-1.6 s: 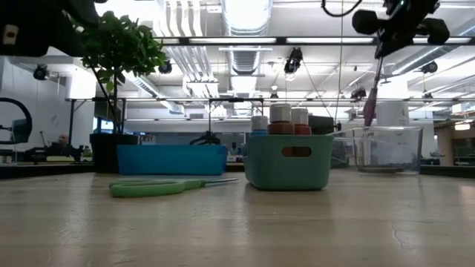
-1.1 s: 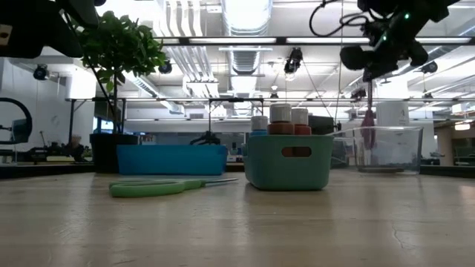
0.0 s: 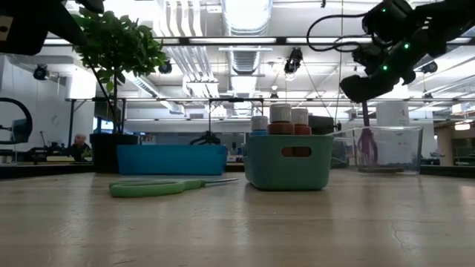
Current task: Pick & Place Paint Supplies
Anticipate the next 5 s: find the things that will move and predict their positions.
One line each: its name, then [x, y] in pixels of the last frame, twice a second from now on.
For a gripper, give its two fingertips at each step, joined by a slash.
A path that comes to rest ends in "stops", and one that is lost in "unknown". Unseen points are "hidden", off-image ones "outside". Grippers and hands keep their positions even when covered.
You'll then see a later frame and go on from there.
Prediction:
pink-handled scissors: [367, 139] [367, 143] [367, 147] [355, 166] stops
robot's left gripper: [80, 41]/[95, 9] [81, 38]/[96, 5] [82, 38]/[97, 4] [83, 38]/[96, 4] [54, 37]/outside [84, 5]/outside [125, 40]/[128, 16] [99, 109]/[111, 102] [127, 143]/[141, 141] [124, 160]/[138, 160] [134, 167]/[147, 164]
robot's right gripper: [357, 102]/[357, 102] [358, 107]/[358, 107] [348, 105]/[355, 104] [341, 90]/[352, 90] [327, 65]/[336, 71] [317, 40]/[325, 51] [315, 28]/[321, 42] [314, 22]/[320, 36] stops

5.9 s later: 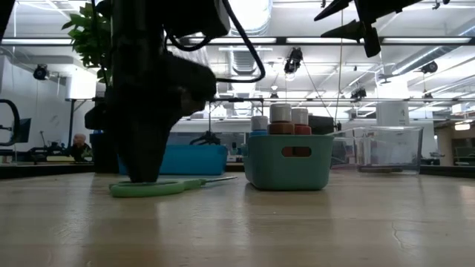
green-handled scissors: [165, 186] [163, 187] [157, 187] [149, 180] [163, 142] [180, 99] [193, 88] [196, 83] [194, 79] [198, 76] [202, 73]
robot's left gripper: [137, 184]/[149, 182] [128, 199]/[139, 202] [128, 201]/[134, 203] [129, 187]/[136, 188] [142, 155]/[150, 154] [173, 105]/[181, 101] [188, 95]/[195, 91] [191, 89]/[198, 84] [189, 85]/[196, 81] [191, 82]/[198, 78] [198, 78]/[204, 73]
robot's right gripper: [314, 22]/[320, 37] [314, 22]/[320, 37] [314, 22]/[320, 37] [314, 22]/[320, 37] [314, 22]/[320, 37] [311, 16]/[316, 32] [282, 27]/[288, 46] [253, 37]/[259, 57] [217, 46]/[228, 64] [232, 56]/[243, 74] [225, 57]/[234, 75]

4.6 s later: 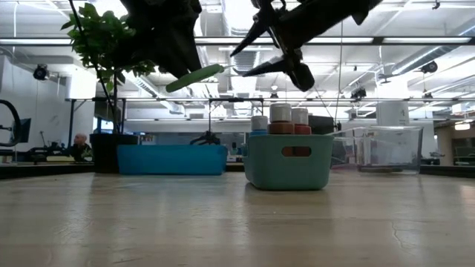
green-handled scissors: [198, 76] [203, 73] [212, 148] [194, 181] stops
robot's left gripper: [193, 82]/[199, 77] [198, 78]/[204, 73] [199, 77]/[202, 75] [200, 76]/[201, 76] [186, 75]/[187, 74] [172, 81]/[158, 75] [188, 126]/[170, 128] [182, 153]/[172, 155] [192, 167]/[182, 170] [193, 182]/[184, 186] [183, 192]/[173, 196]
robot's right gripper: [231, 57]/[242, 75] [223, 59]/[233, 76] [221, 67]/[226, 76] [228, 61]/[228, 61] [234, 56]/[234, 56] [249, 38]/[249, 38] [260, 41]/[265, 49] [260, 40]/[268, 54] stops

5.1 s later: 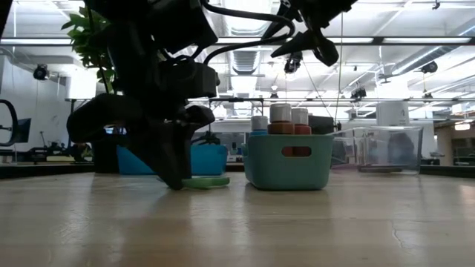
green-handled scissors: [195, 182] [187, 165] [198, 114] [213, 59] [217, 53] [215, 56] [211, 56] [221, 43] [261, 39] [331, 45] [372, 80]
robot's left gripper: [183, 192]/[173, 196] [187, 186]/[185, 187] [213, 112]/[213, 112] [245, 24]/[246, 23] [247, 31]/[247, 30] [245, 34]/[245, 33] [243, 36]/[243, 36] [243, 33]/[244, 30] [217, 19]/[216, 12] [124, 15]/[112, 0] [117, 33]/[108, 19]
robot's right gripper: [262, 42]/[271, 55] [261, 39]/[270, 53] [265, 17]/[273, 32] outside/[271, 16] [265, 6]/[273, 24] [238, 20]/[247, 39] [222, 36]/[231, 49] [231, 31]/[232, 32] [255, 26]/[256, 27] [336, 22]/[337, 23] [374, 67]/[375, 67]

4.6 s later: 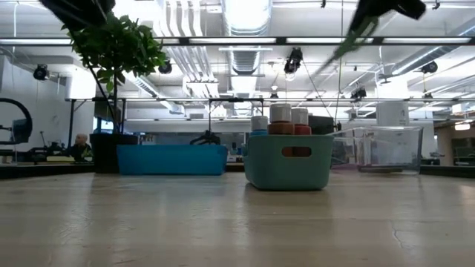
green-handled scissors: [346, 47] [379, 88] [380, 110] [380, 123] [378, 124] [380, 138] [381, 165] stops
robot's left gripper: [108, 24]/[95, 8] [120, 33]/[112, 19] [126, 31]/[121, 16] [135, 16]/outside [145, 12]/outside [148, 14]/outside [150, 11]/outside [172, 6]/outside outside [170, 12]/outside [158, 34]/[154, 19]
robot's right gripper: [349, 30]/[350, 31] [377, 72]/[378, 72] [374, 99]/[374, 99] [375, 112]/[376, 111] [372, 108]/[373, 106] [368, 101]/[370, 100] [360, 77]/[366, 79] outside/[371, 21] outside/[384, 8] outside/[399, 24] outside/[391, 18]

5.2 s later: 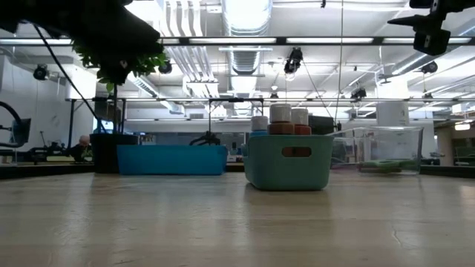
robot's left gripper: [162, 48]/[158, 36] [154, 75]/[150, 67] [128, 93]/[122, 87] [118, 95]/[111, 90] [116, 75]/[108, 70] [114, 74]/[106, 69] [114, 78]/[107, 73] stops
robot's right gripper: outside/[388, 21] [386, 3]/[385, 26] [381, 8]/[381, 30] [374, 16]/[377, 37] [373, 18]/[376, 38] [373, 18]/[376, 38] [373, 16]/[374, 36] [359, 13]/[354, 32] [378, 24]/[364, 46] [378, 36]/[364, 48] [391, 43]/[375, 53]

